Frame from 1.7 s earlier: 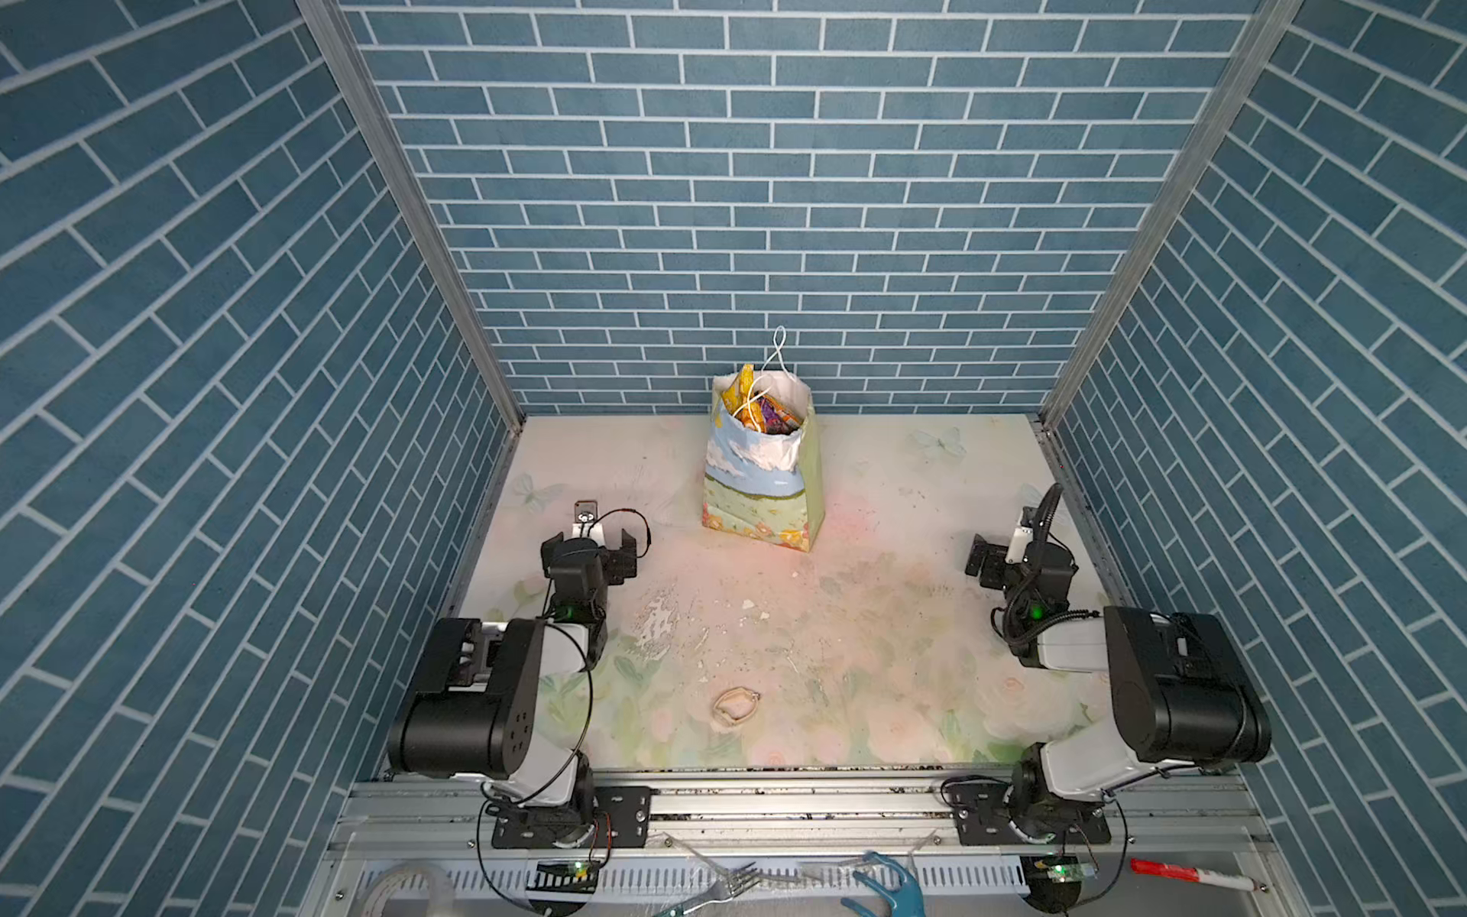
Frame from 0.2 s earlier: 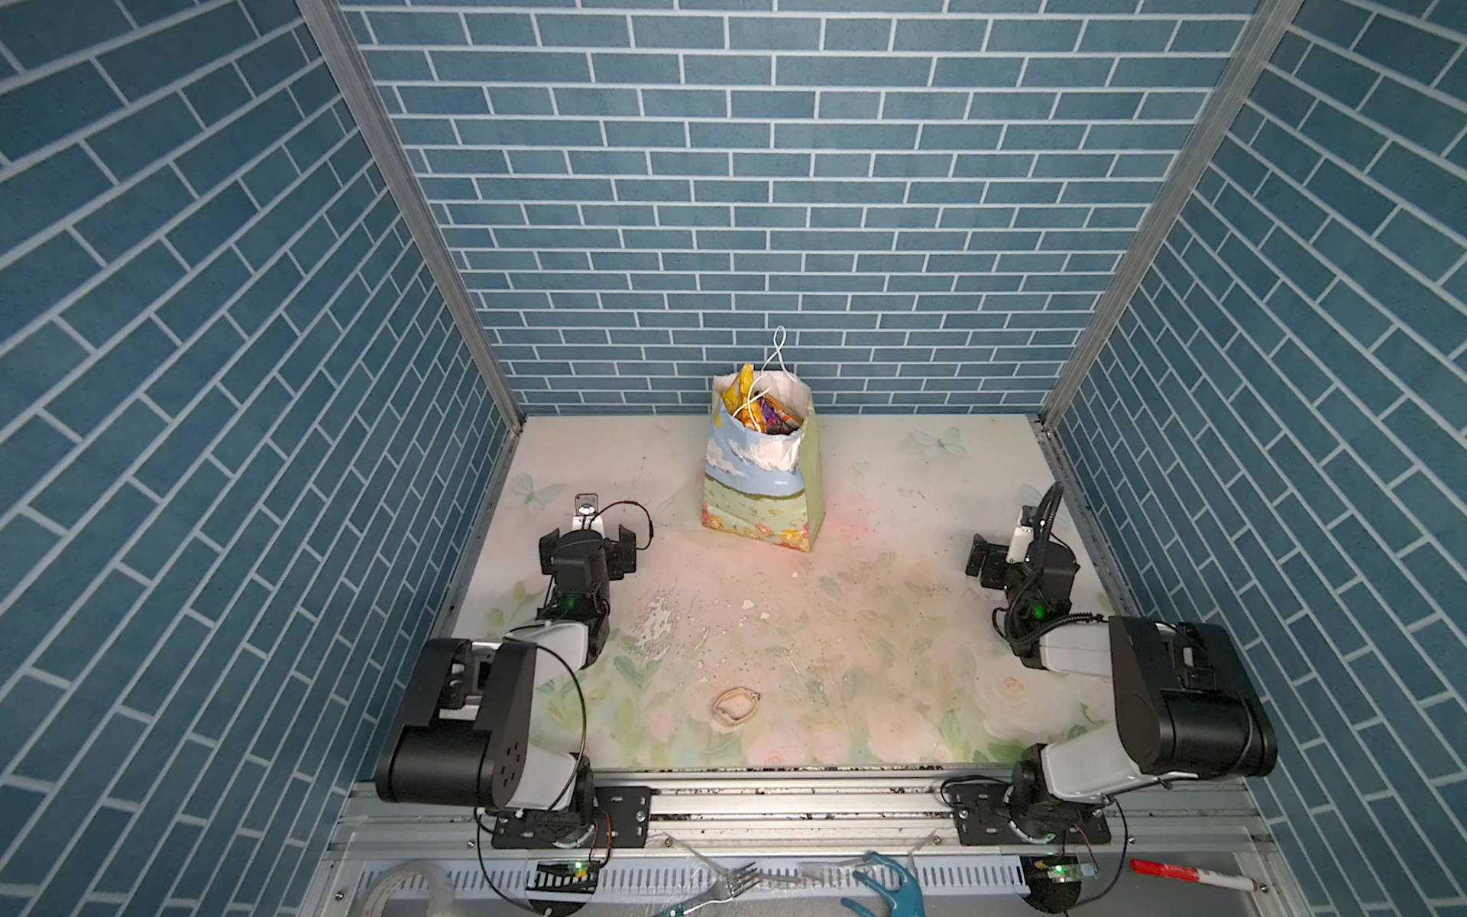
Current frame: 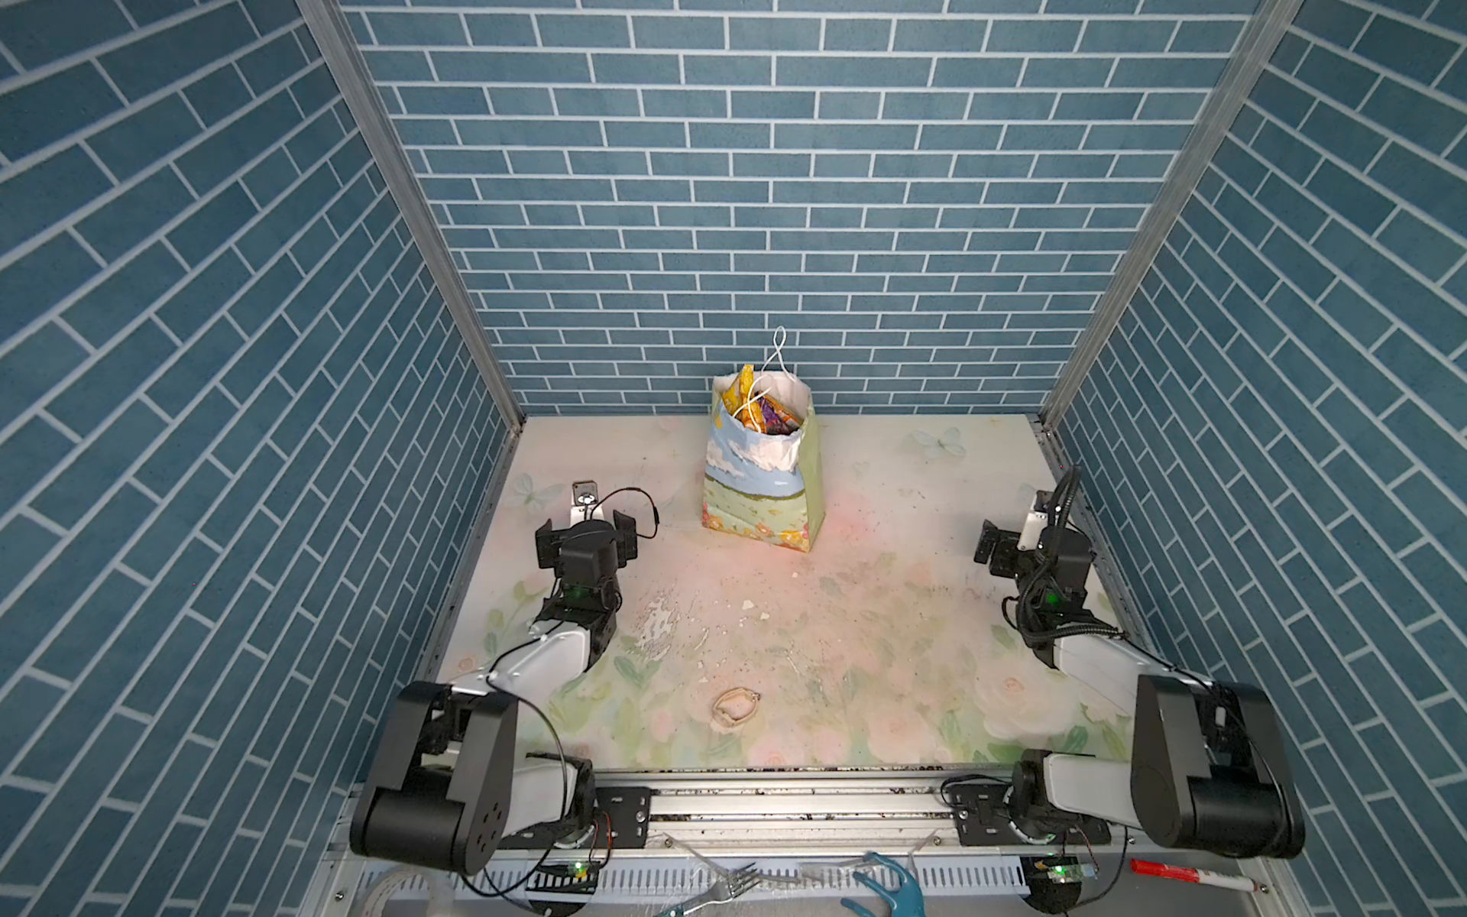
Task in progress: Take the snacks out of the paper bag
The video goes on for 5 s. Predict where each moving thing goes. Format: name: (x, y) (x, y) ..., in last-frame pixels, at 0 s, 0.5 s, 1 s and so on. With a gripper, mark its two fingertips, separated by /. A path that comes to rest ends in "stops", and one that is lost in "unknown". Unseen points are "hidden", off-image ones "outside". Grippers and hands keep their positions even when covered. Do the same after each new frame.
printed paper bag: (763, 463) (763, 463) (763, 463) (763, 463) (763, 463) (763, 463) (799, 487) (841, 514) (855, 523) stops
yellow snack packet: (743, 401) (743, 401) (743, 401) (743, 401) (743, 401) (744, 403) (789, 422) (840, 442) (857, 452) stops
colourful Fox's candy packet: (763, 422) (763, 422) (763, 422) (763, 422) (763, 422) (765, 423) (807, 445) (855, 469) (871, 479) stops
purple snack packet: (775, 424) (775, 424) (775, 424) (775, 424) (775, 424) (776, 424) (818, 446) (865, 471) (880, 481) stops
robot's left gripper: (553, 522)/(614, 514) (557, 500)/(619, 480) (573, 517)/(634, 499) (579, 523)/(639, 507) (580, 523)/(640, 507) (579, 522)/(640, 505) (589, 521)/(649, 505) (607, 516)/(665, 502) stops
robot's right gripper: (985, 524)/(1042, 533) (968, 504)/(1018, 523) (847, 441)/(888, 451) (801, 404)/(839, 412) (795, 405)/(825, 406) (814, 412)/(815, 412) (871, 439)/(871, 439) (902, 483)/(926, 490) (921, 436)/(955, 442) (896, 439)/(931, 436) (907, 437)/(941, 435)

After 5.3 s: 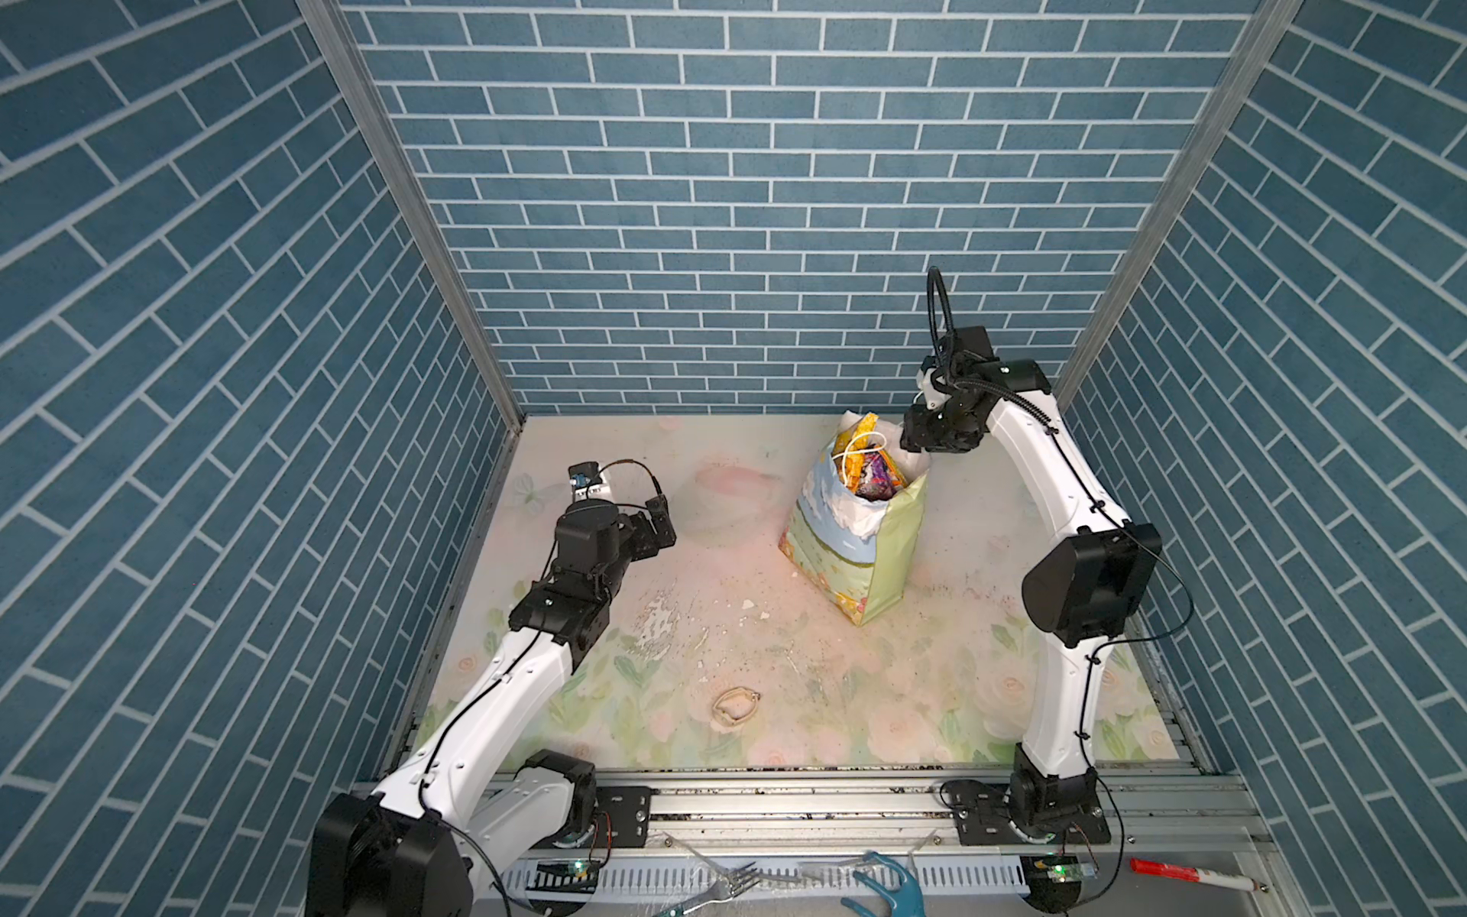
printed paper bag: (857, 523) (857, 523) (885, 514) (969, 483) (963, 518) (956, 516) (940, 527) (931, 530) stops
yellow snack packet: (857, 452) (857, 452) (876, 454) (903, 447) (873, 498) (862, 491) (848, 509) (839, 516) stops
colourful Fox's candy packet: (871, 479) (871, 479) (892, 481) (941, 449) (915, 493) (908, 491) (901, 507) (896, 514) stops
robot's left gripper: (608, 514)/(665, 500) (608, 516)/(665, 500) (611, 513)/(667, 498) (621, 511)/(676, 497) (663, 509)/(718, 502) (721, 501)/(773, 501) (763, 502)/(805, 504) (798, 502)/(831, 505) (809, 503)/(835, 508) (803, 505)/(831, 511) (795, 492)/(827, 501)
robot's right gripper: (900, 445)/(928, 445) (901, 449)/(902, 449) (939, 440)/(939, 440) (992, 413)/(993, 413) (945, 459)/(946, 459) (944, 457)/(945, 456) (940, 468)/(941, 468) (933, 474)/(934, 474) stops

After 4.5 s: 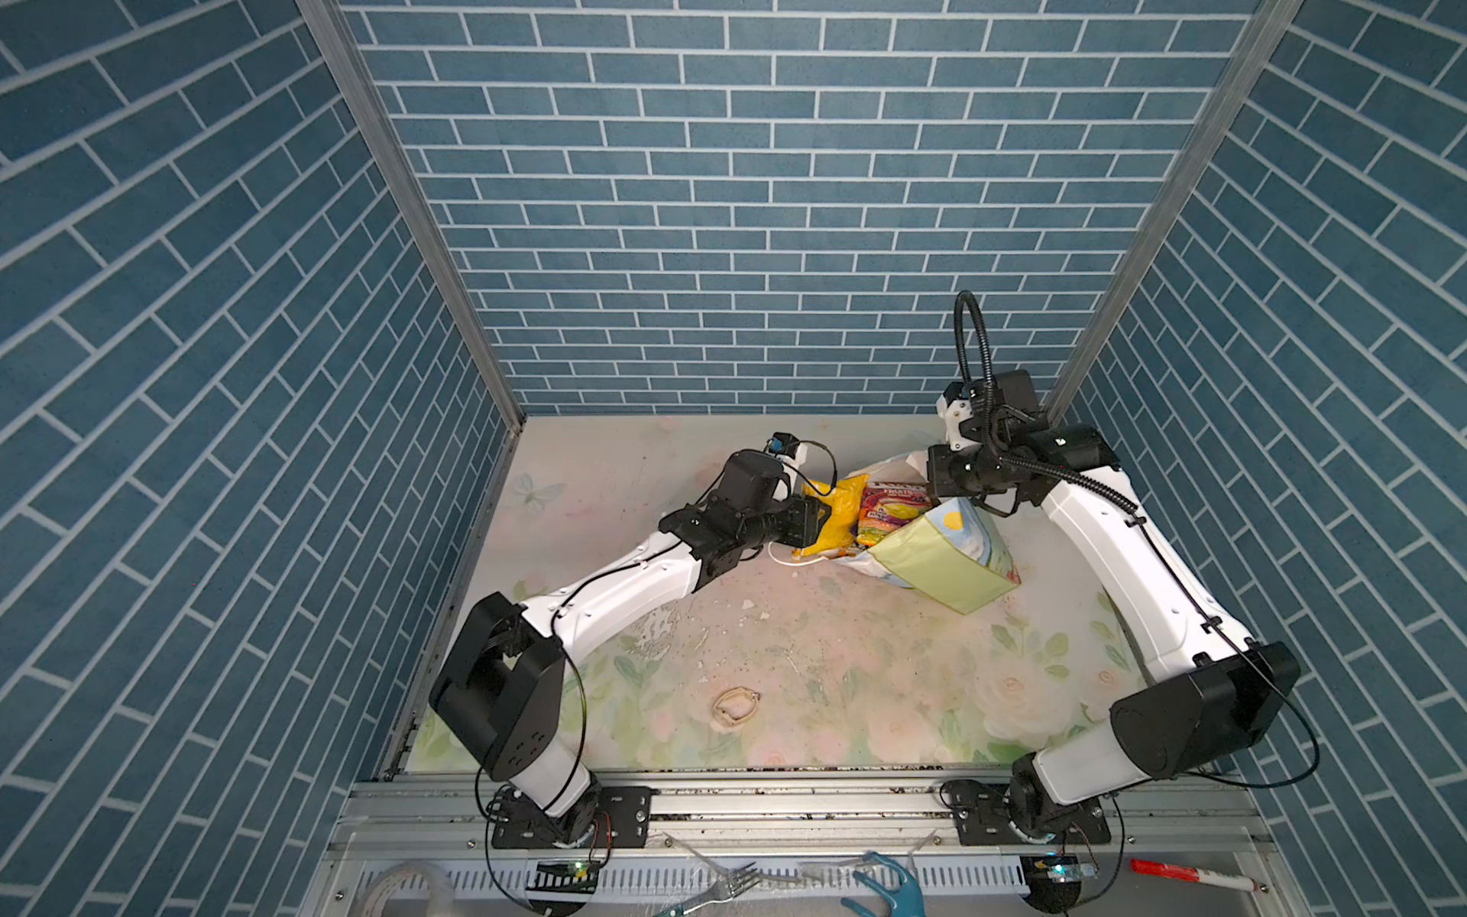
yellow snack packet: (832, 518) (830, 515) (827, 512) (820, 504) (794, 477) (768, 450) (686, 458) (640, 493) (630, 507) (612, 525) (610, 527)
colourful Fox's candy packet: (892, 516) (891, 517) (890, 519) (889, 521) (887, 524) (885, 527) (884, 530) (880, 535) (879, 537) (885, 541) (894, 548)
robot's left gripper: (803, 505)/(831, 511) (795, 492)/(827, 501) (813, 500)/(823, 502) (817, 467)/(820, 468) (798, 440)/(799, 441) (764, 426)/(765, 426) (666, 440)/(667, 440) (641, 470)/(643, 470) (608, 449)/(665, 446) (634, 488)/(693, 485) (701, 510)/(755, 517)
robot's right gripper: (929, 475)/(930, 475) (928, 476)/(929, 476) (927, 480)/(928, 480) (927, 479)/(928, 479) (925, 479)/(925, 479) (926, 480)/(926, 480) (922, 485)/(923, 485) (914, 489)/(914, 489) (913, 491)/(914, 492) (914, 493)/(915, 493) (919, 502)/(920, 502)

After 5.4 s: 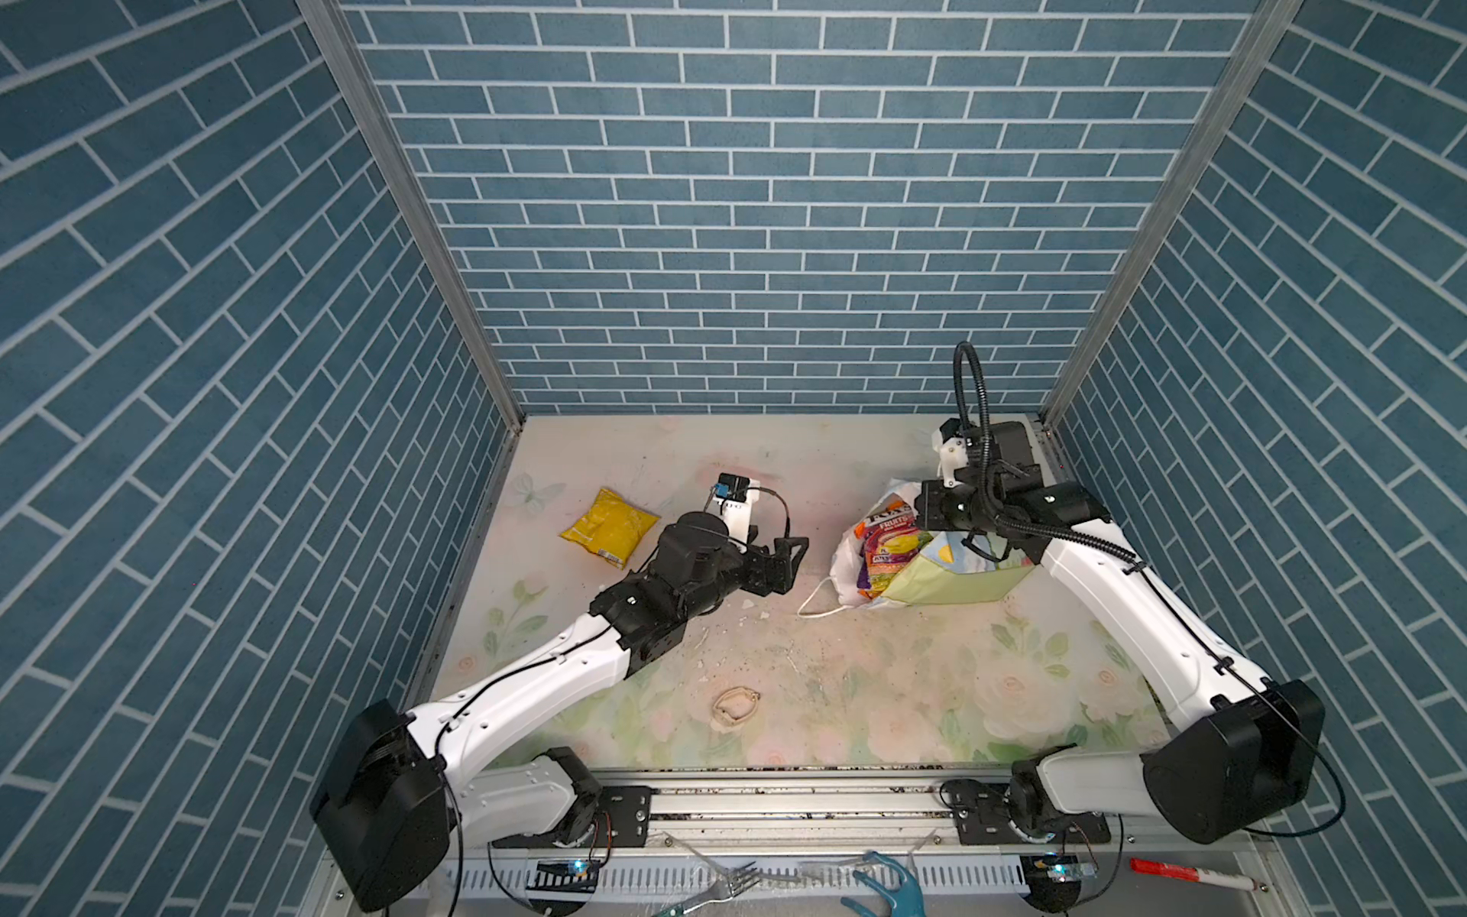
printed paper bag: (931, 550) (926, 546) (916, 546) (906, 547) (899, 548) stops
colourful Fox's candy packet: (894, 548) (889, 543) (880, 543) (871, 543) (864, 543) (864, 543) (863, 545) (857, 545) (850, 544) (839, 543) (829, 541)
robot's left gripper: (760, 531)/(807, 543) (796, 536)/(839, 547) (815, 539)/(855, 549) (825, 550)/(864, 556) (834, 546)/(867, 549) (842, 545)/(862, 547) (850, 544)/(852, 544) (848, 540)/(849, 540) (839, 536)/(840, 536) (826, 533)/(827, 533) (816, 528)/(817, 528)
robot's right gripper: (915, 503)/(916, 503) (907, 500)/(908, 500) (898, 491)/(899, 491) (888, 495)/(889, 494) stops

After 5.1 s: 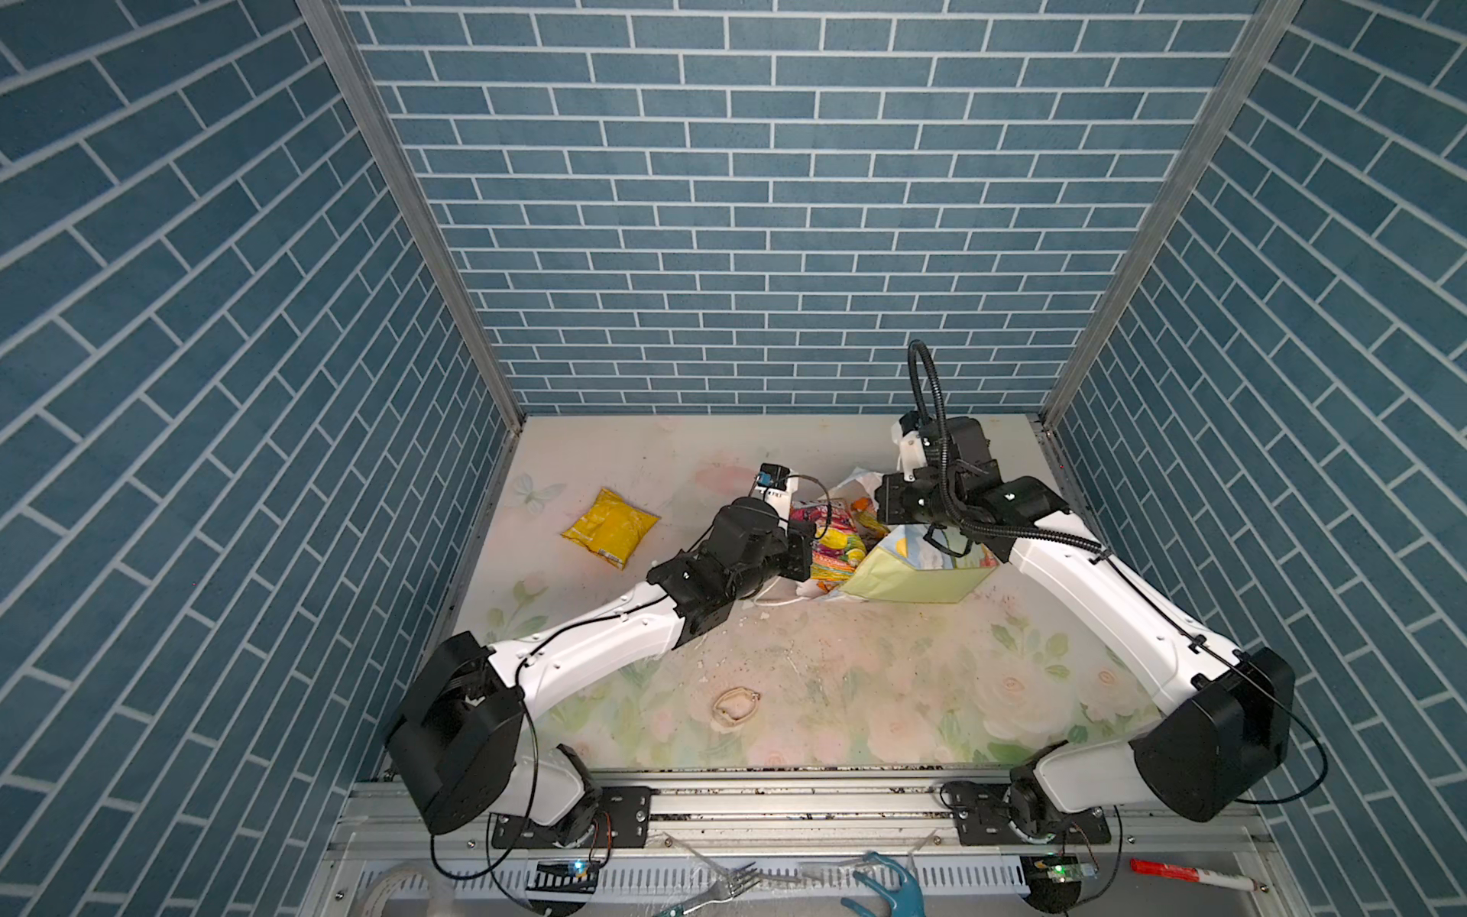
yellow snack packet: (610, 527) (610, 527) (610, 527) (610, 527) (610, 527) (610, 527) (610, 522) (610, 504) stops
colourful Fox's candy packet: (828, 541) (809, 539) (791, 537) (736, 523) (686, 526) (649, 538) (637, 549) stops
robot's left gripper: (814, 527)/(815, 527) (799, 524)/(800, 524) (773, 517)/(774, 517) (719, 506)/(720, 506) (675, 509)/(676, 509) (633, 534)/(634, 534) (629, 547)/(630, 546) (612, 559)/(655, 544) (640, 538)/(689, 524) (659, 538)/(706, 525) (665, 529)/(717, 523)

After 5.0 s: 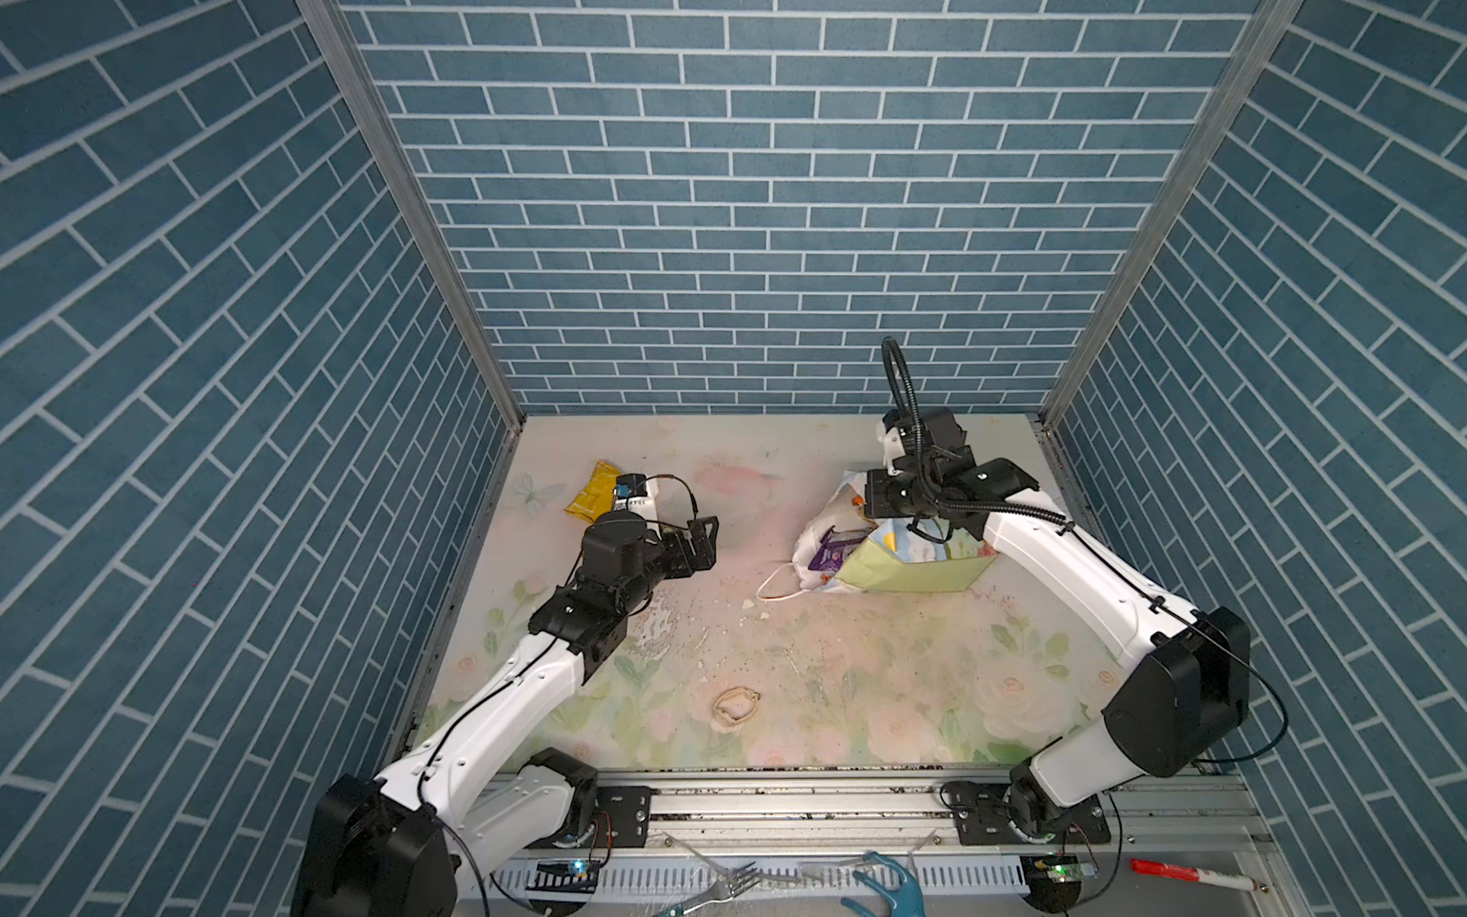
robot's left gripper: (665, 529)/(717, 522) (704, 549)/(759, 552) (746, 555)/(798, 563) (776, 563)/(812, 566) (790, 568)/(821, 571) (800, 561)/(831, 565) (808, 571)/(836, 574) (822, 572)/(850, 574) (829, 573)/(857, 573) (844, 571)/(847, 571) (835, 557)/(836, 557)

